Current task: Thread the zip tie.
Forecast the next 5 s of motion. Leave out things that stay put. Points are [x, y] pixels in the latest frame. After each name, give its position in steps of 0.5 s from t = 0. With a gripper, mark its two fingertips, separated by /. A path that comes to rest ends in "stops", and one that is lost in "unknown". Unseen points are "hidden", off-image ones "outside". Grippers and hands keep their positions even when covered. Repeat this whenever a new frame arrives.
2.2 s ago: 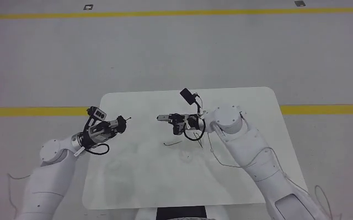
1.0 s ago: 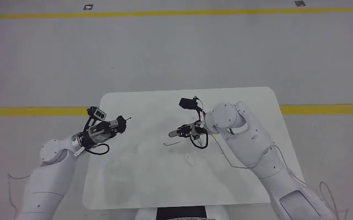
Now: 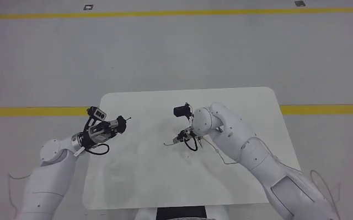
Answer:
robot's right gripper: [172, 142]/[198, 135] [178, 144]/[202, 131] [182, 144]/[204, 131] [191, 141]/[200, 135] [194, 141]/[199, 138] [196, 141]/[198, 140] [196, 141]/[198, 140] [196, 142]/[201, 138] stops

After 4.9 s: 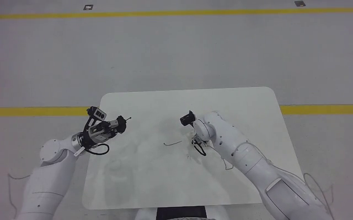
robot's right gripper: [197, 142]/[201, 140] [197, 141]/[201, 139] [196, 142]/[202, 139] [193, 142]/[199, 139] [188, 144]/[194, 140] [188, 143]/[196, 139] [188, 144]/[198, 139] [188, 144]/[199, 139] [185, 145]/[199, 139] [186, 144]/[200, 138] [188, 144]/[199, 140]

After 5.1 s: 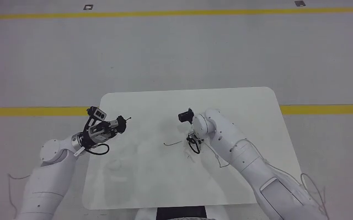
black zip tie: [199, 141] [199, 141] [199, 144] [199, 144] [199, 144] [198, 145] [198, 144] [198, 143] [197, 143] [196, 141] [195, 135]
robot's right gripper: [188, 143]/[198, 139] [188, 143]/[198, 139] [185, 143]/[198, 140] [187, 142]/[199, 140] [187, 143]/[198, 141] [190, 142]/[190, 142] [191, 138]/[191, 138] [195, 134]/[202, 133] [200, 134]/[205, 133] [198, 135]/[206, 134] [194, 133]/[208, 131]

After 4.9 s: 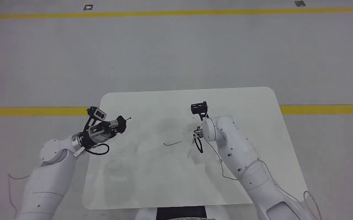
robot's right gripper: [194, 133]/[208, 131] [192, 132]/[205, 130] [184, 135]/[195, 132] [187, 134]/[195, 133] [187, 135]/[193, 133] [188, 134]/[195, 132] [190, 136]/[197, 135] [190, 136]/[197, 135] [193, 136]/[194, 136] [195, 135]/[195, 135] [190, 135]/[197, 135]

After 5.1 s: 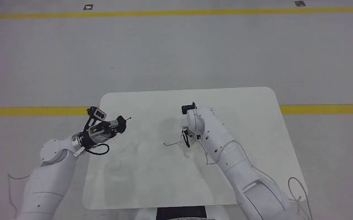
black zip tie: [195, 139] [195, 139] [195, 138] [195, 137] [192, 131] [188, 126] [181, 118] [165, 100] [163, 97] [161, 94] [162, 93]
black zip tie: [121, 123] [121, 123] [121, 123] [121, 123] [121, 123] [121, 123] [121, 123] [121, 123] [132, 121] [142, 119] [147, 117]
robot's left gripper: [125, 121]/[125, 121] [125, 121]/[125, 121] [125, 121]/[125, 121] [125, 121]/[125, 121] [125, 121]/[125, 121] [125, 121]/[125, 121] [125, 121]/[125, 121] [125, 121]/[125, 121] [126, 121]/[126, 121] [146, 117]/[146, 117] [151, 115]/[150, 115]
robot's right gripper: [190, 135]/[196, 135] [190, 136]/[196, 135] [193, 136]/[193, 136] [194, 133]/[194, 133] [192, 128]/[193, 128] [186, 125]/[187, 125] [185, 123]/[185, 123] [165, 100]/[166, 100] [160, 102]/[160, 102] [160, 94]/[160, 94] [162, 93]/[162, 93]

